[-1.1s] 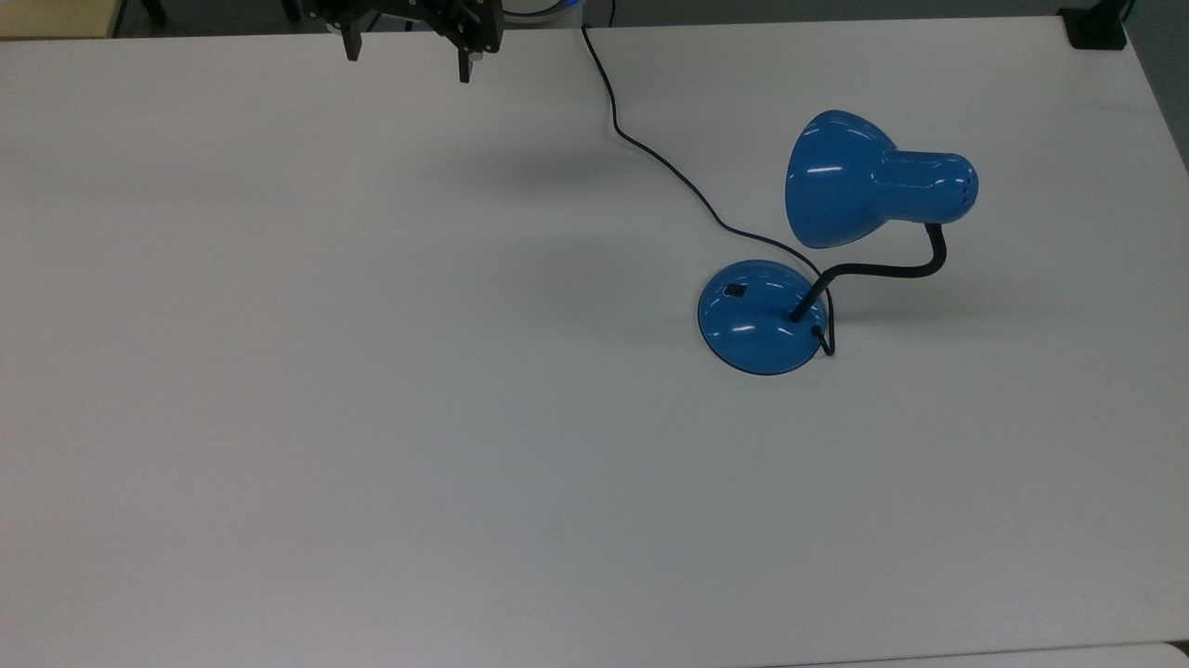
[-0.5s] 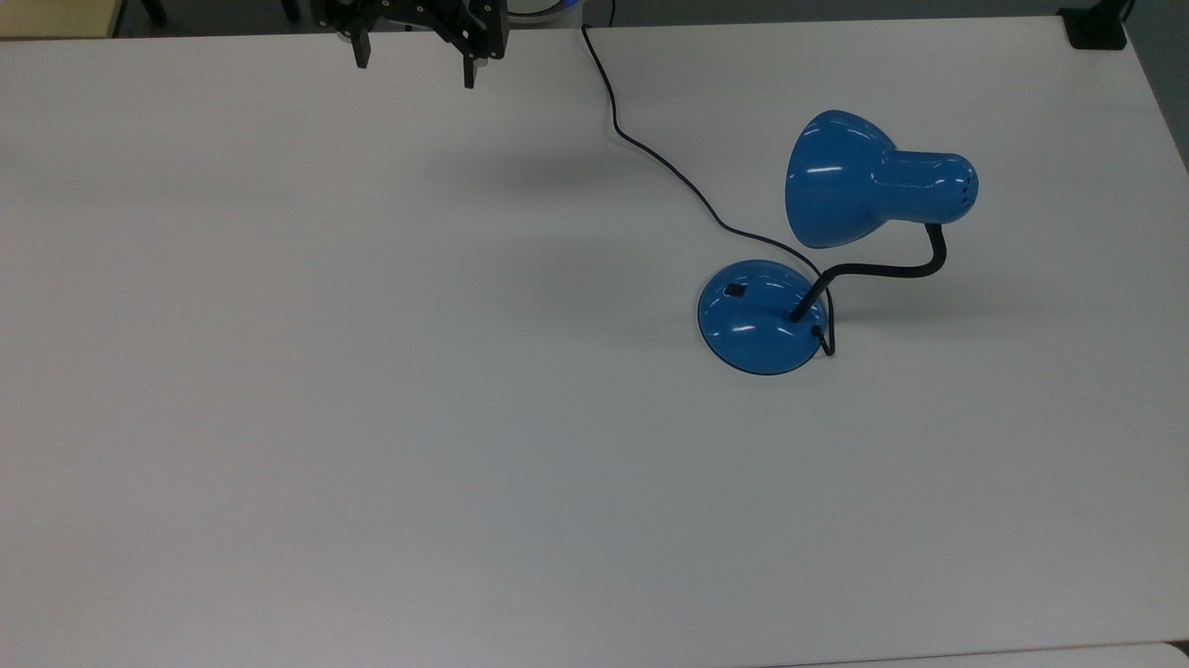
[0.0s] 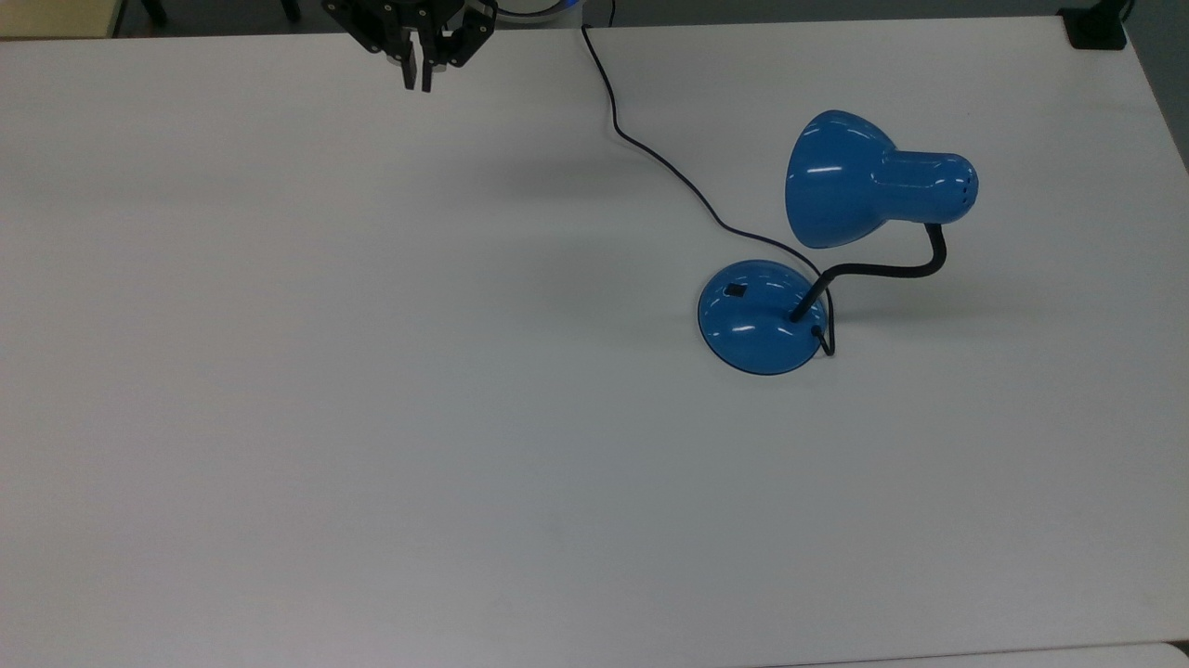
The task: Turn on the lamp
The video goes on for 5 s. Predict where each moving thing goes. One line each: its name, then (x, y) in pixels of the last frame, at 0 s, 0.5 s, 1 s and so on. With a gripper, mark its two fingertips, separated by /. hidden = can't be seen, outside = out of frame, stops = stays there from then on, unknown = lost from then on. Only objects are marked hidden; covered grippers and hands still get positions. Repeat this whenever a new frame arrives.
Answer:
gripper: (415, 84)/(430, 86) (478, 133)/(479, 133) (639, 213)/(640, 213) (725, 263)/(726, 262) (729, 271)/(730, 270) (740, 279)/(740, 278) (742, 283)/(742, 283) (742, 291)/(743, 291) (743, 293)/(744, 293) (701, 262)/(702, 262) (580, 182)/(581, 182)

